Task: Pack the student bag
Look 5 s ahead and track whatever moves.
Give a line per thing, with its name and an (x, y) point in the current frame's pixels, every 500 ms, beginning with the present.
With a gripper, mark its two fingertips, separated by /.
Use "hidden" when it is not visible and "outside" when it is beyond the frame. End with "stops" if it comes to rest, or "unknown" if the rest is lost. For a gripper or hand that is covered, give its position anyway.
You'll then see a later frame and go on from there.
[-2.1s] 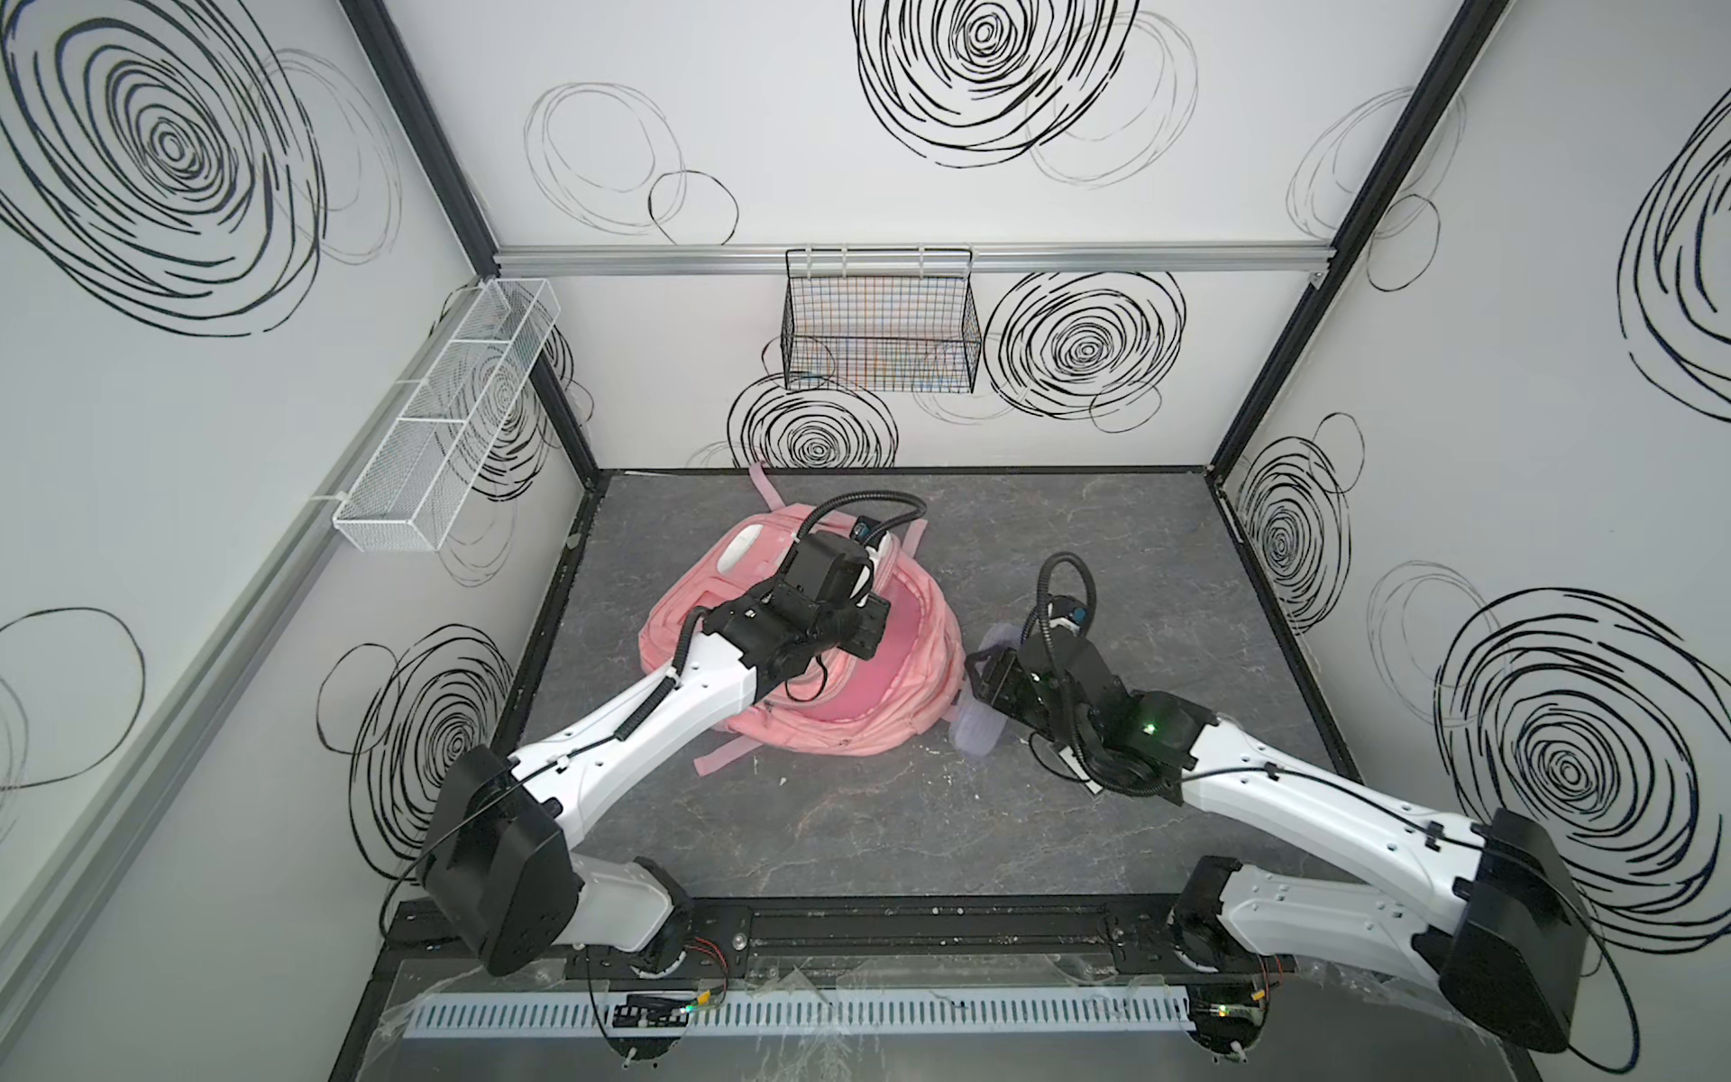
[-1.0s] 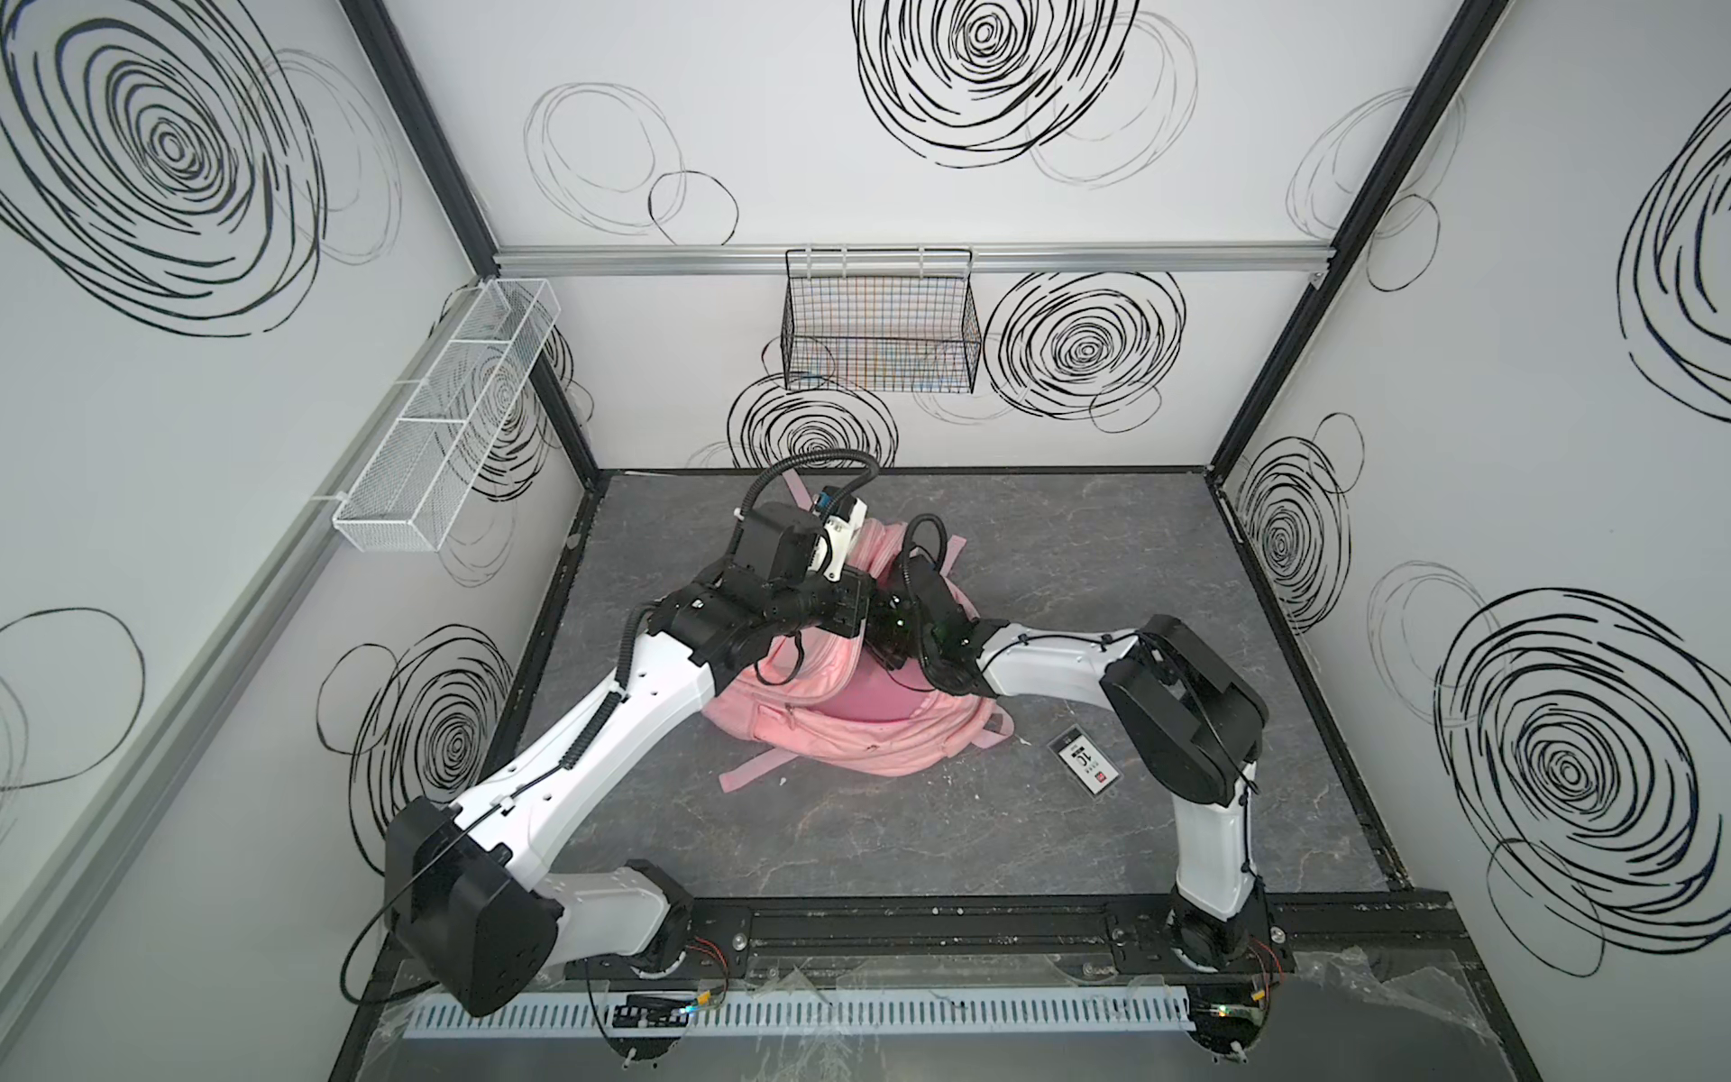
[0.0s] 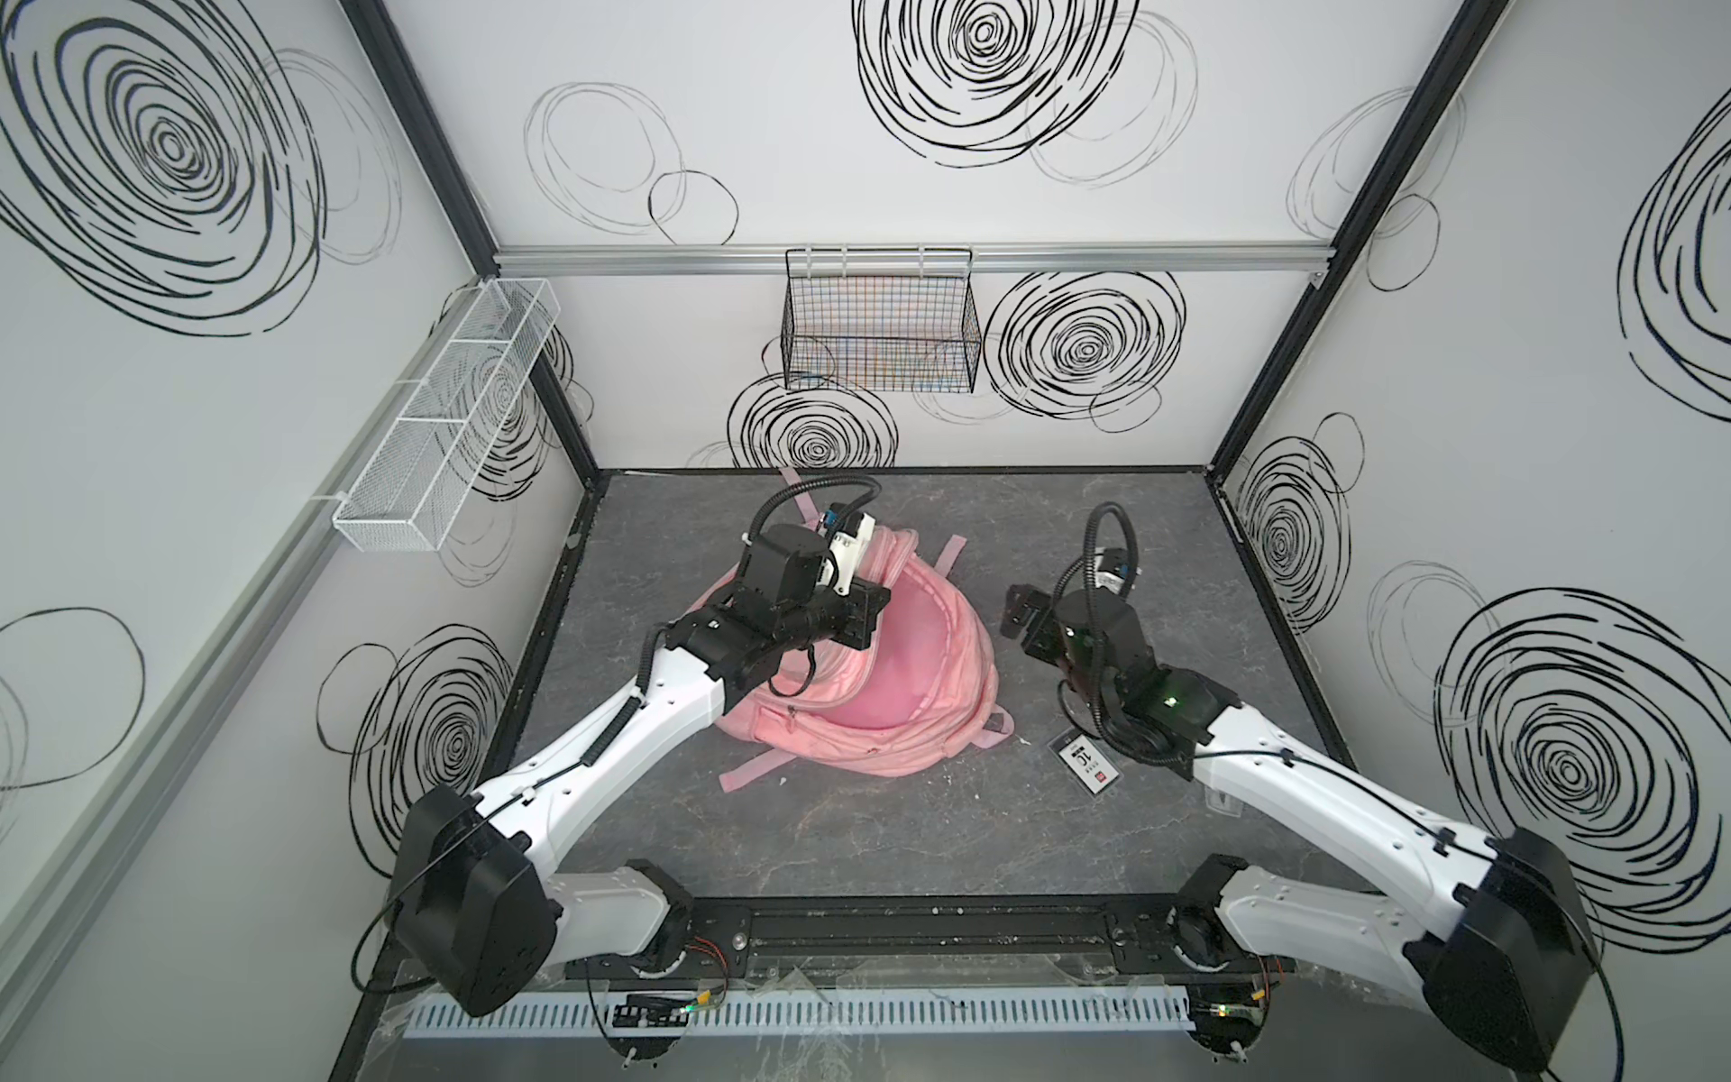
small black and white box: (1085, 763) (1085, 763) (1085, 763) (1085, 763) (1085, 763) hidden hidden hidden (1022, 695) (955, 674) (906, 654)
robot's right gripper: (1012, 591)/(1071, 617) (1200, 681)/(1249, 729) (1082, 709)/(1129, 730) (1052, 751)/(1121, 765) (1041, 759)/(1109, 769) (1042, 768)/(1094, 777) (1049, 771)/(1092, 776) (1047, 770)/(1087, 773) (1019, 726)/(1056, 731) (939, 692)/(972, 694) (889, 677)/(921, 682)

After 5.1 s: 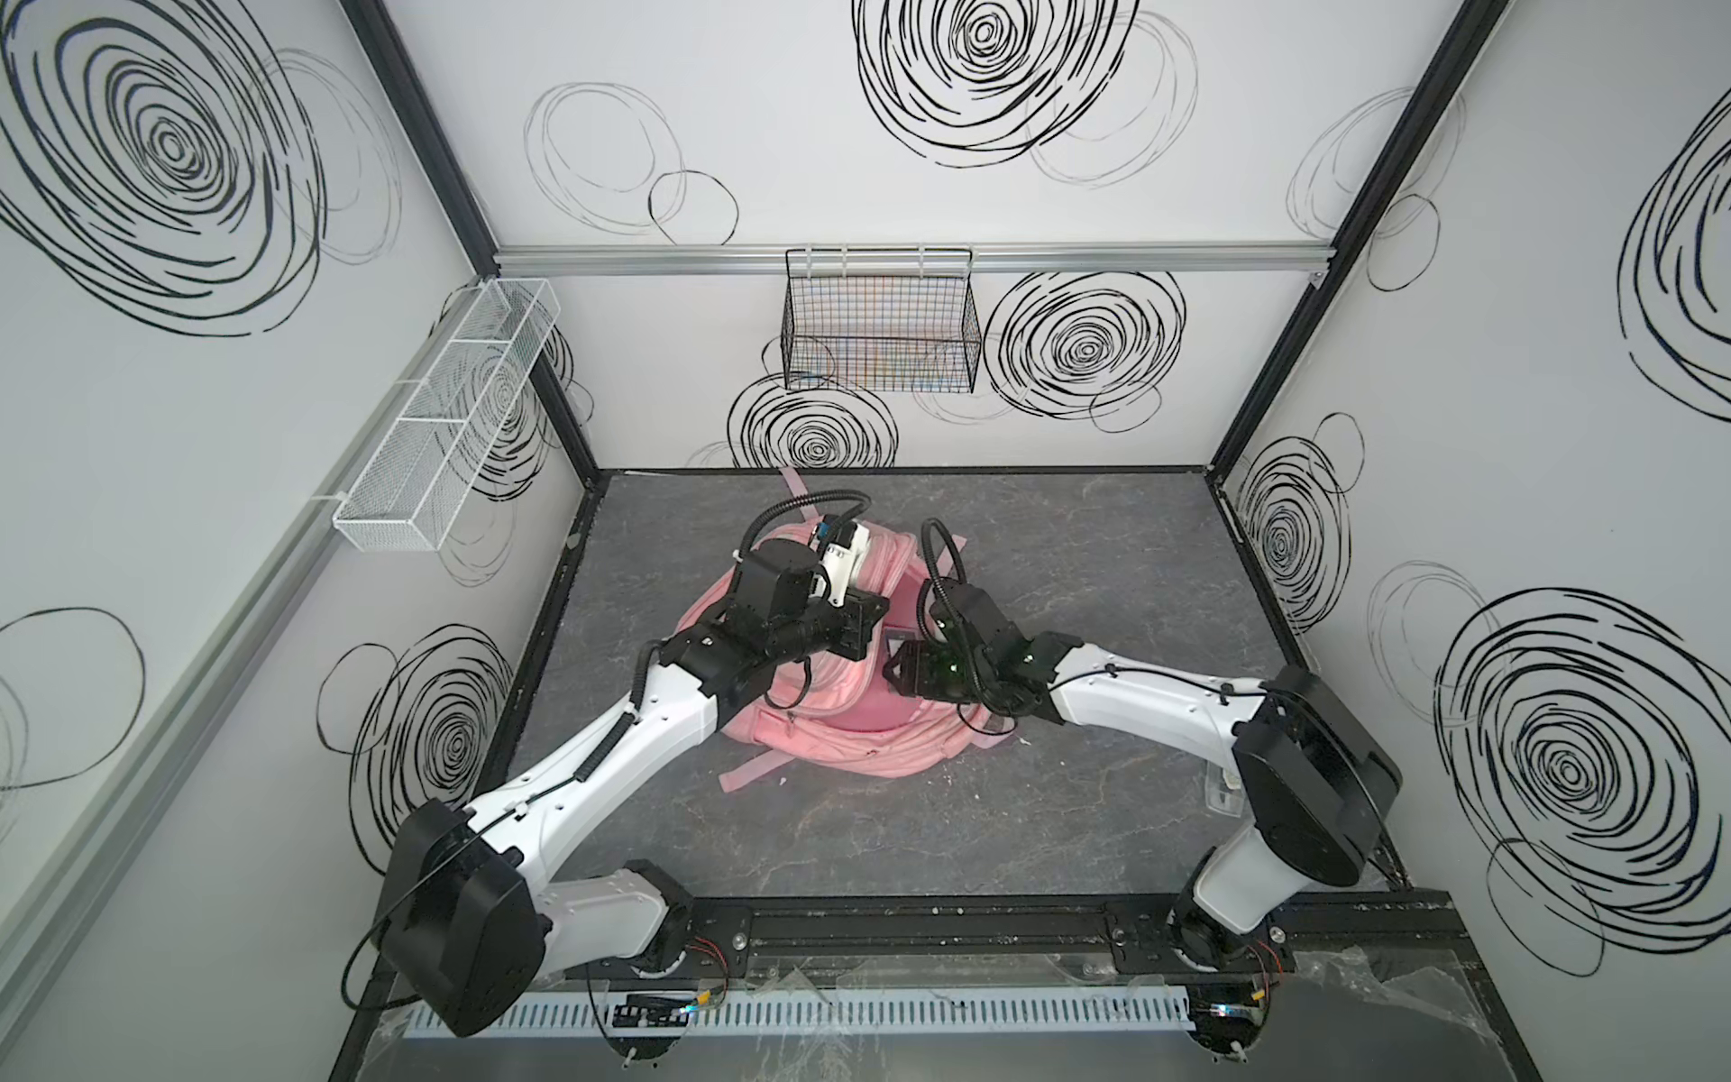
robot's left gripper: (884, 603)/(886, 603) (884, 603)/(885, 603) (883, 603)/(885, 603) (882, 600)/(884, 600) (912, 586)/(914, 586) (890, 566)/(918, 564) (775, 547)/(819, 547) (703, 599)/(758, 594) stops
robot's right gripper: (885, 673)/(916, 678) (857, 647)/(888, 655) (873, 648)/(912, 660) (929, 656)/(968, 662) (952, 683)/(989, 681) (920, 722)/(957, 708) (856, 746)/(881, 732) (807, 750)/(825, 743) (821, 740)/(839, 737) (819, 730)/(836, 727) (826, 727)/(829, 726)

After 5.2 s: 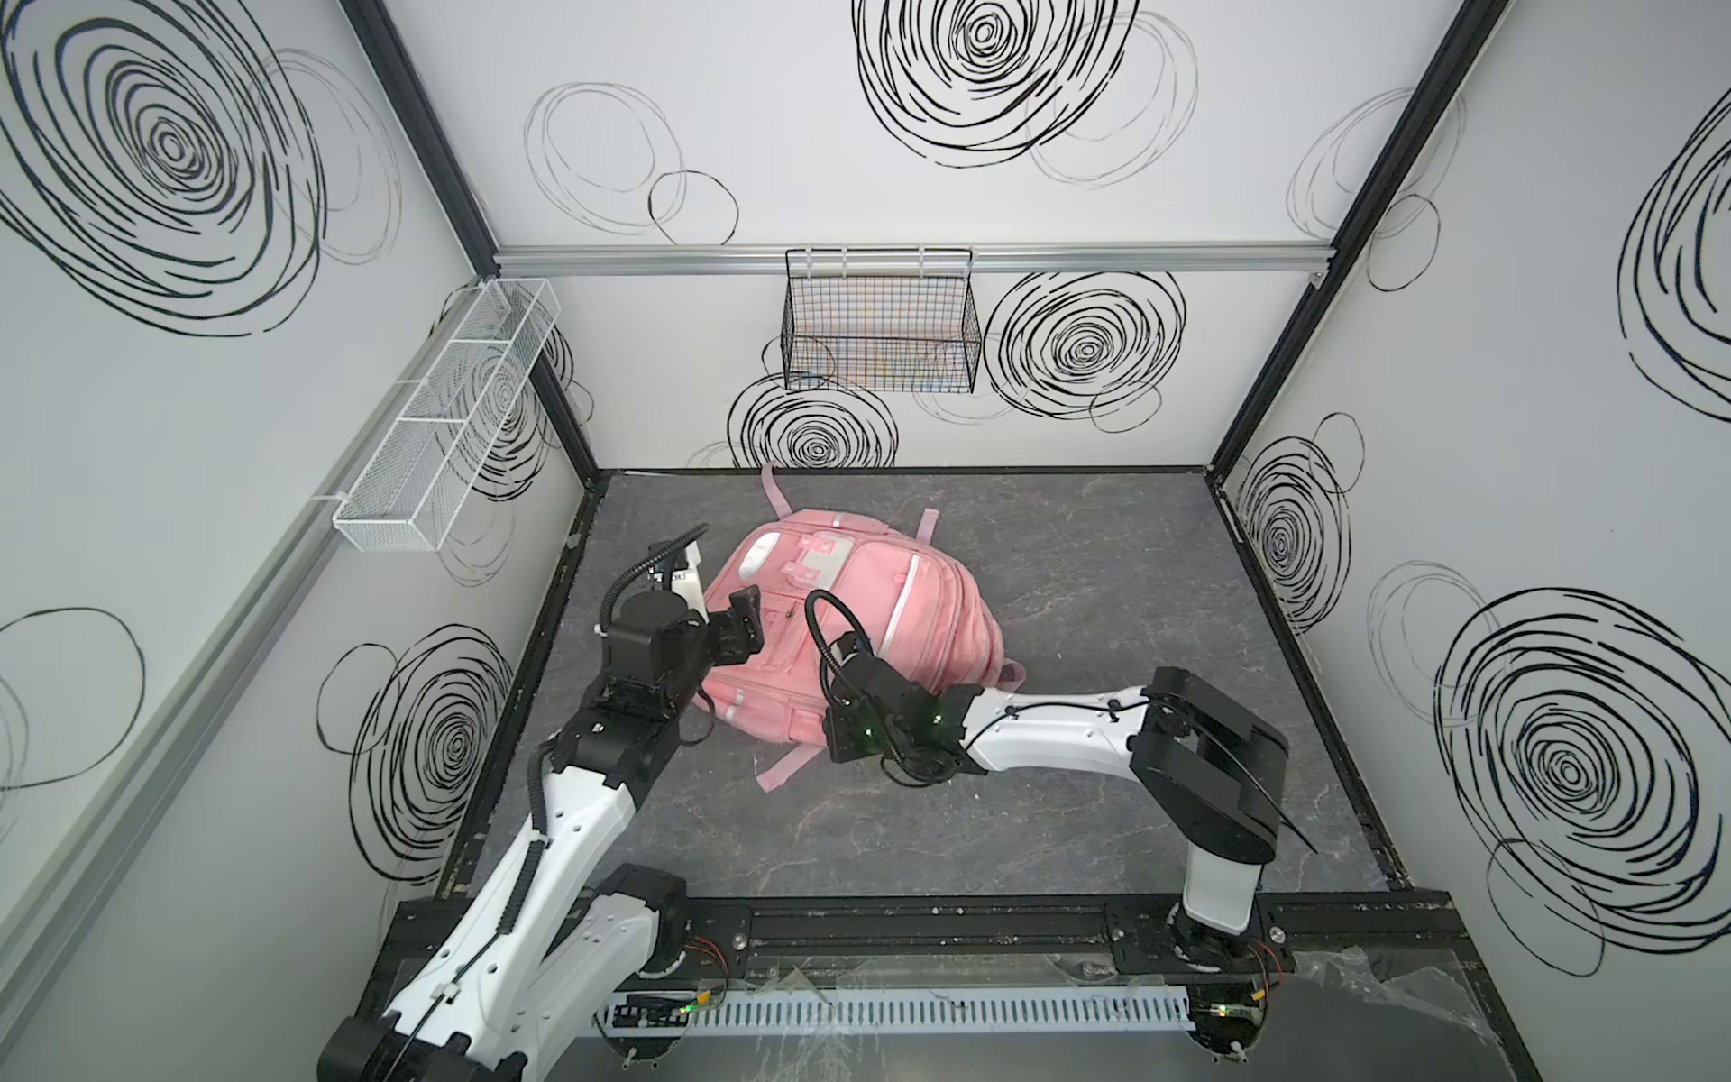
robot's left gripper: (702, 597)/(755, 590) (702, 596)/(754, 589) (704, 596)/(756, 589) (704, 596)/(756, 589) (703, 594)/(755, 587) (777, 615)/(819, 654) (831, 664)/(851, 713) (836, 666)/(853, 714) (844, 687)/(853, 722) (848, 699)/(850, 709) (841, 695)/(844, 703)
robot's right gripper: (824, 726)/(831, 724) (813, 724)/(835, 721) (812, 735)/(835, 732) (825, 729)/(835, 727) (837, 720)/(840, 719) (860, 711)/(861, 710) (864, 717)/(864, 716) (861, 726)/(862, 725) (859, 734)/(859, 734) (862, 732)/(863, 732) (888, 726)/(888, 726)

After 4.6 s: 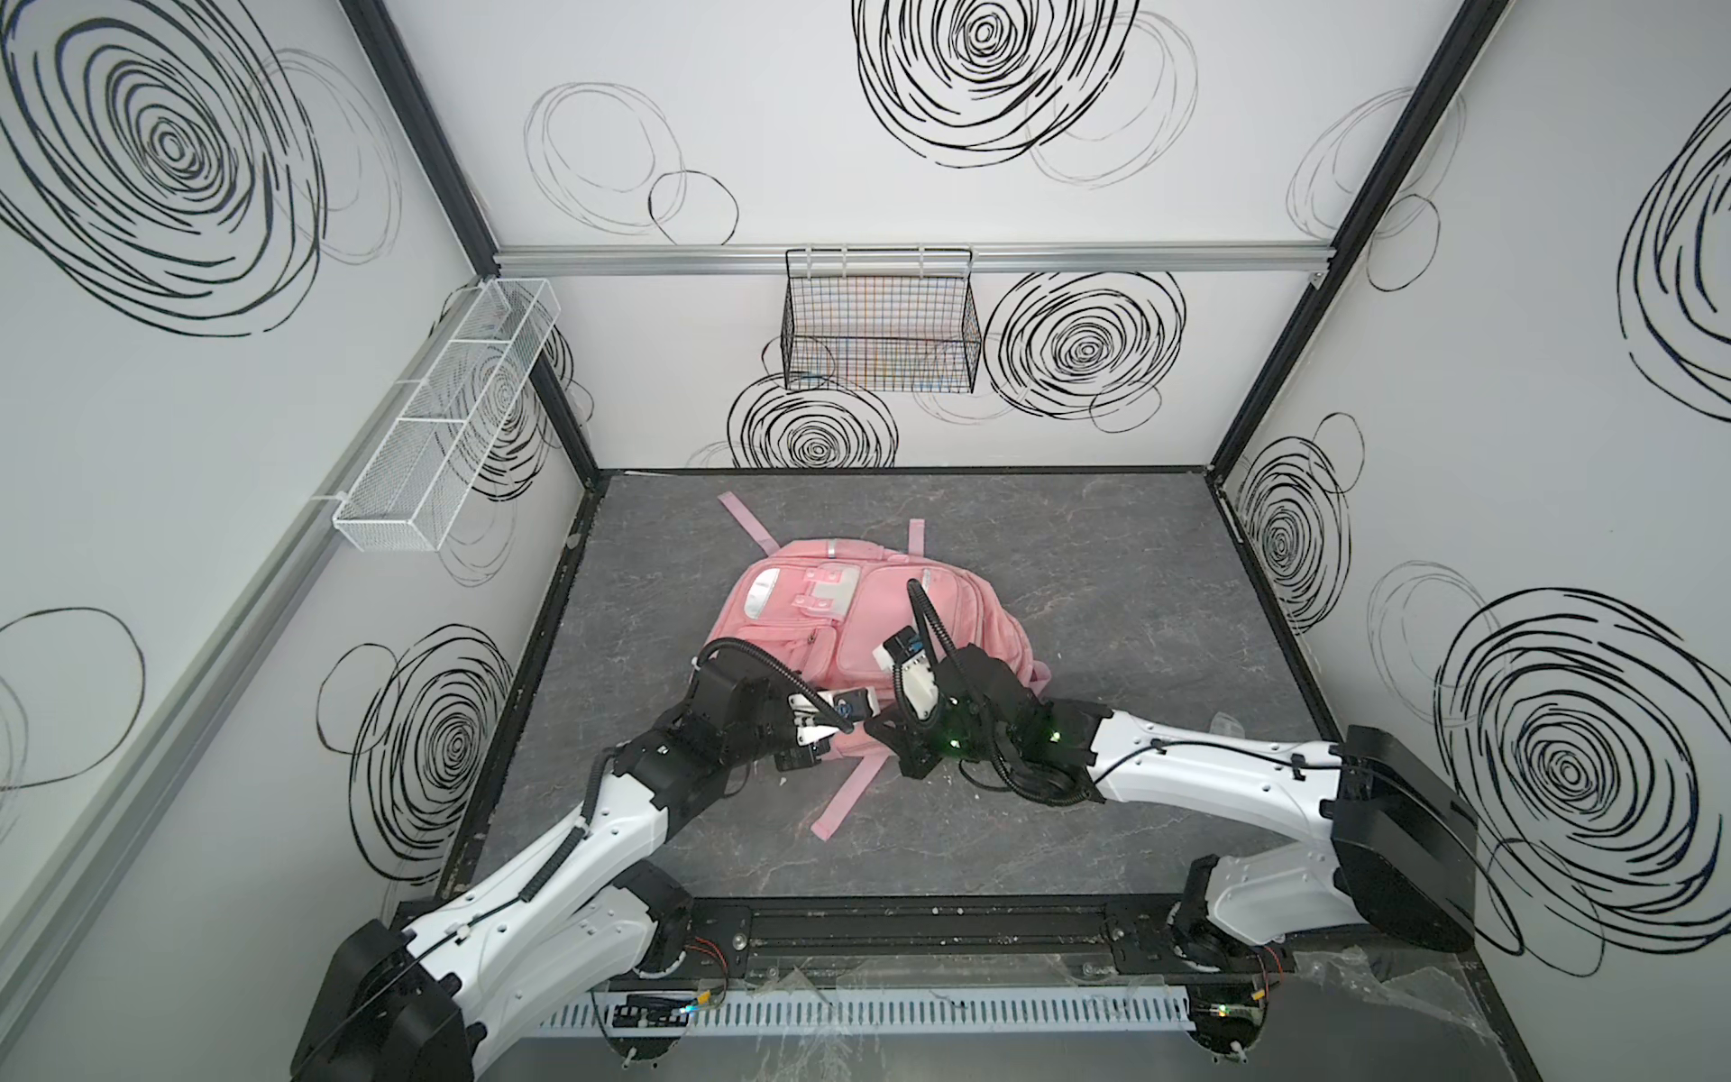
pink backpack: (865, 646) (850, 642) (831, 637) (828, 636) (811, 644) stops
robot's left gripper: (847, 697)/(850, 706) (837, 689)/(840, 697) (818, 681)/(821, 688) (836, 677)/(850, 717) (855, 694)/(863, 722) (850, 702)/(851, 707) (848, 700)/(850, 704) (848, 685)/(861, 726) stops
robot's right gripper: (864, 730)/(865, 729) (902, 720)/(903, 720) (924, 699)/(924, 699) (921, 701)/(921, 701) (891, 728)/(891, 728) (890, 722)/(890, 721) (918, 691)/(918, 691) (926, 692)/(926, 692) (901, 714)/(901, 714) stops

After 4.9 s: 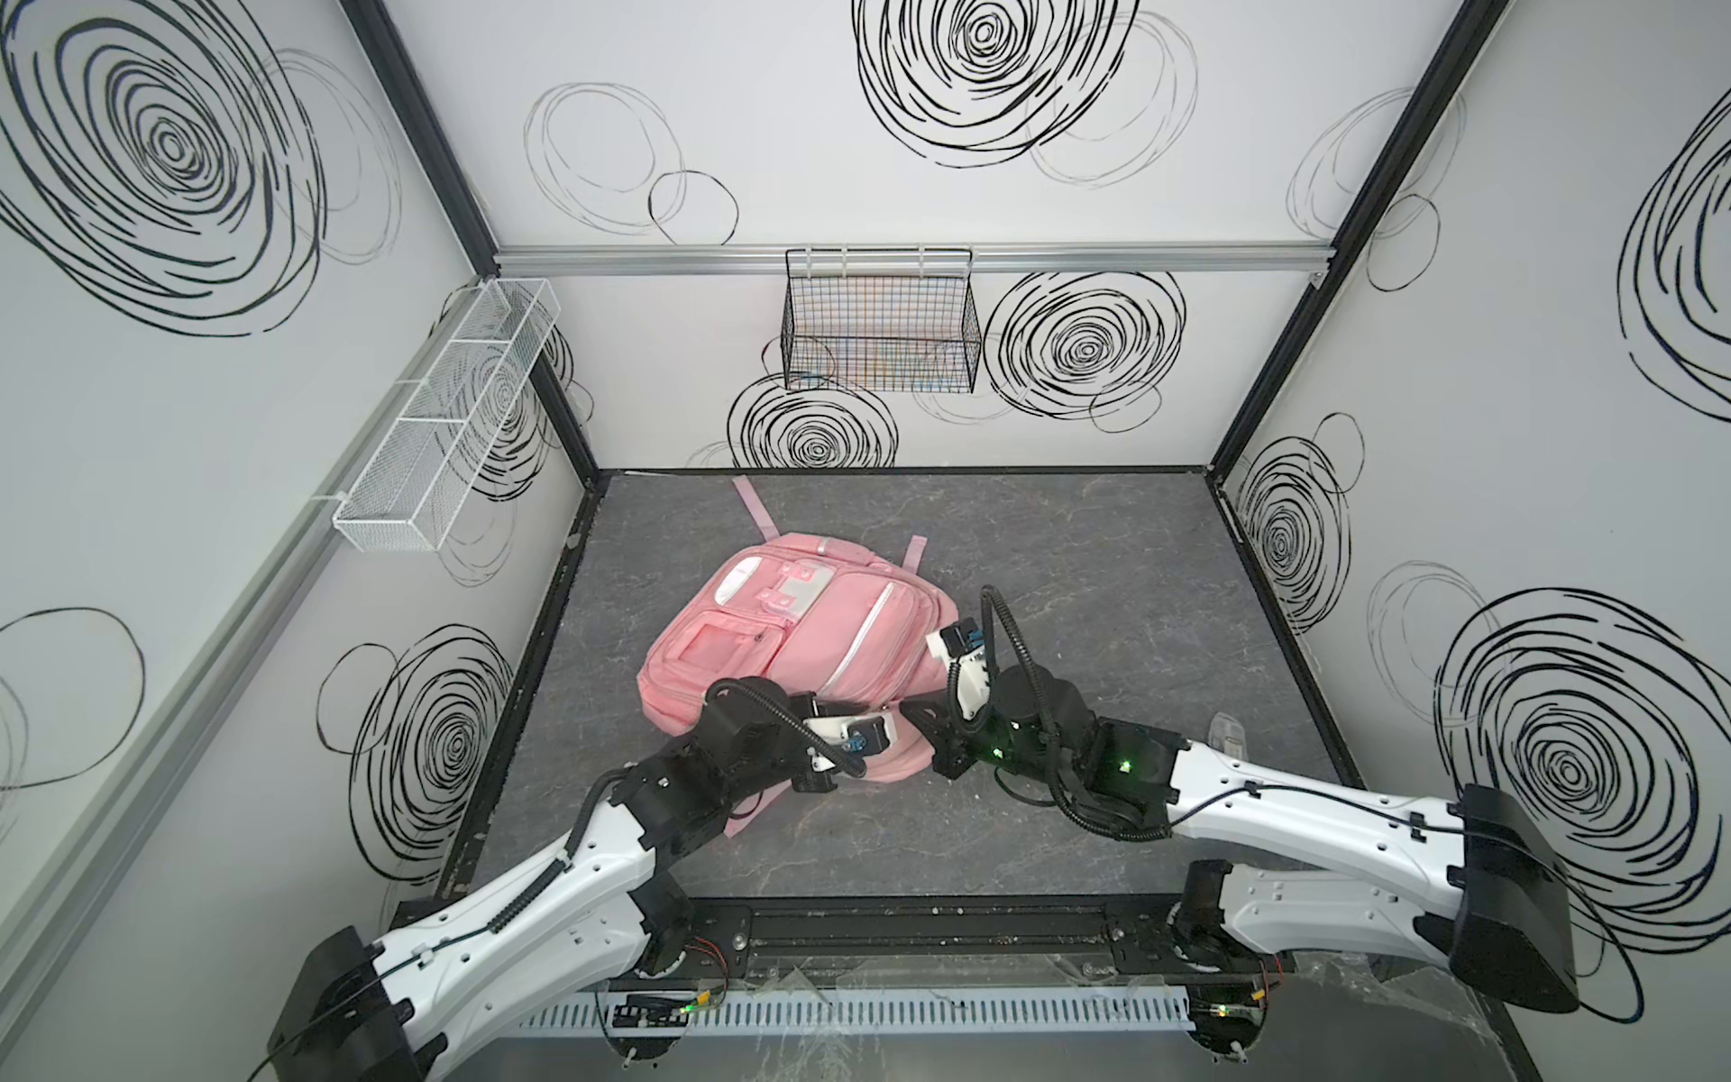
pink backpack: (803, 655) (803, 655) (809, 657) (833, 663) (825, 663) (819, 663) (816, 666) (814, 670) (816, 673) (826, 677) (832, 684)
robot's right gripper: (900, 708)/(900, 708) (901, 707)/(901, 707) (945, 671)/(945, 671) (985, 626)/(985, 626) (955, 653)/(955, 653) (940, 670)/(940, 670) (926, 678)/(926, 678) (914, 683)/(914, 683) (929, 667)/(929, 667) (963, 649)/(963, 649) (988, 628)/(988, 628)

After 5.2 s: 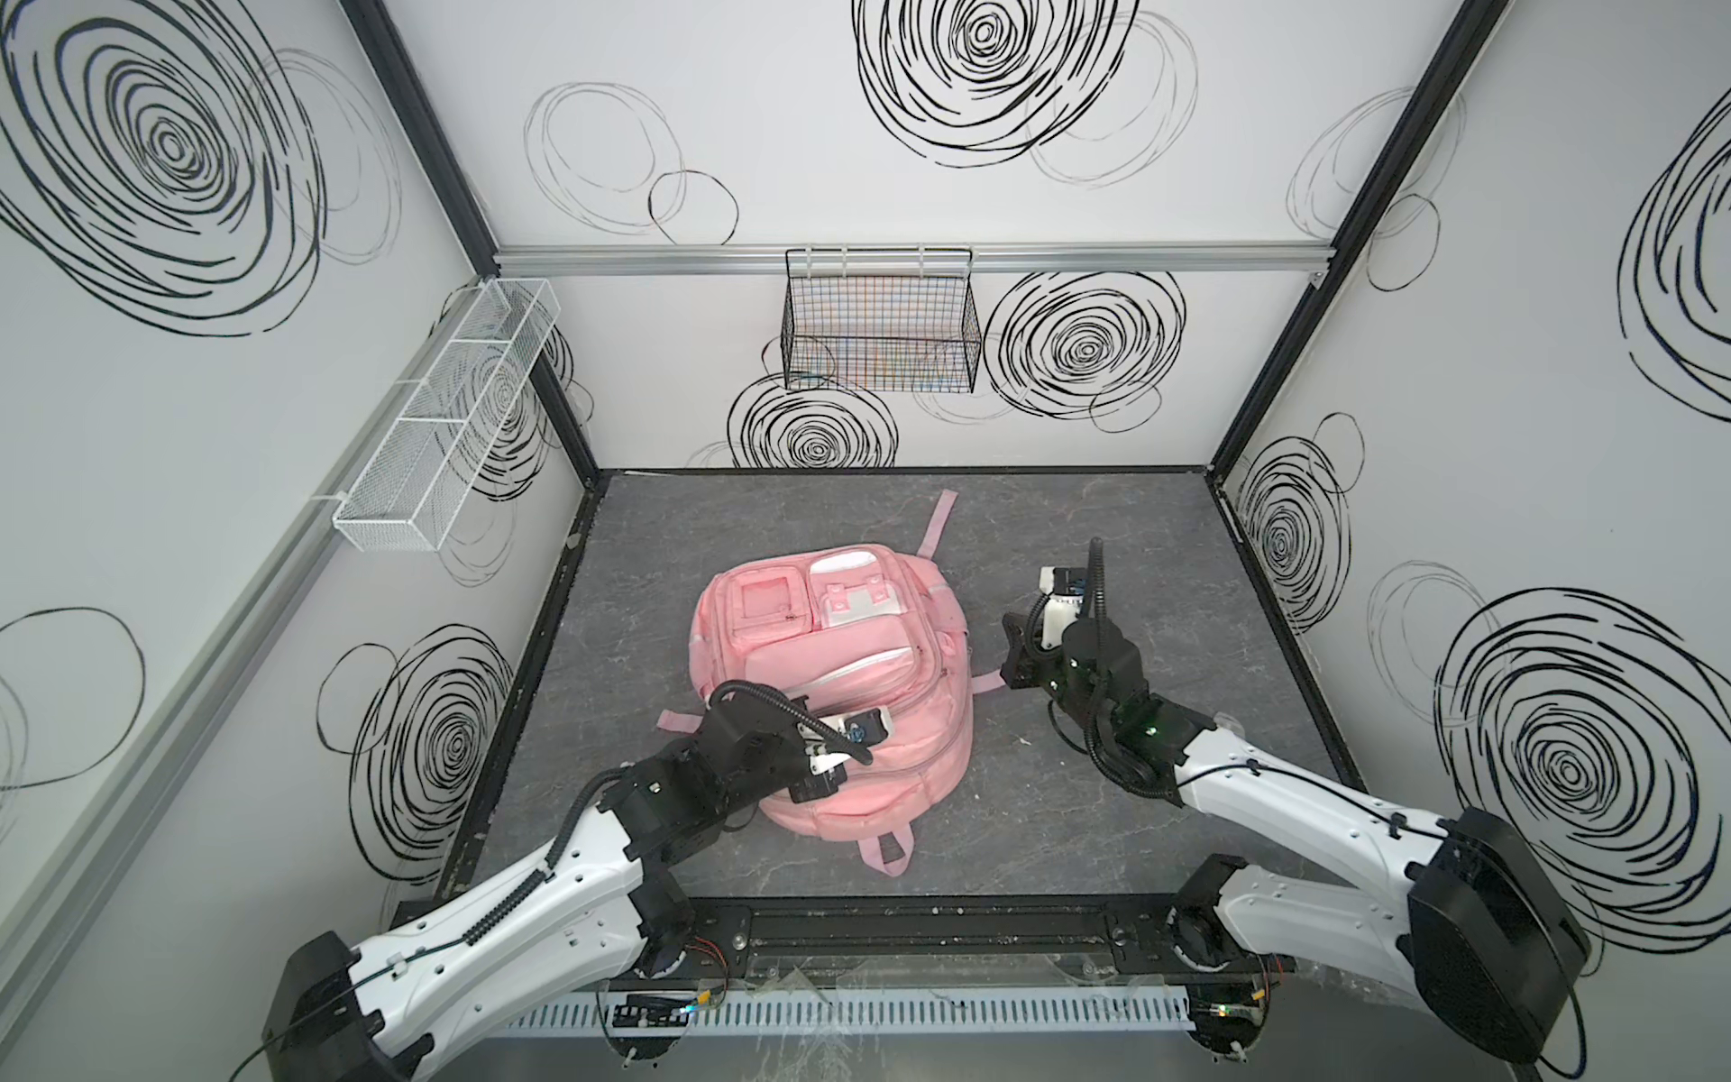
robot's left gripper: (862, 719)/(864, 724) (859, 716)/(861, 721) (855, 719)/(857, 724) (855, 719)/(857, 724) (855, 716)/(857, 721) (850, 712)/(852, 716) (852, 713)/(854, 718) (852, 713)/(853, 718) (857, 730)/(858, 735) (861, 741)/(862, 746) (851, 668)/(873, 717)
robot's right gripper: (1003, 619)/(1003, 619) (950, 662)/(975, 649) (925, 704)/(939, 692) (928, 698)/(932, 695) (941, 690)/(941, 689) (939, 682)/(939, 682) (945, 686)/(947, 684) (948, 682)/(948, 682) (950, 661)/(950, 661) (945, 643)/(946, 643) (957, 591)/(977, 591)

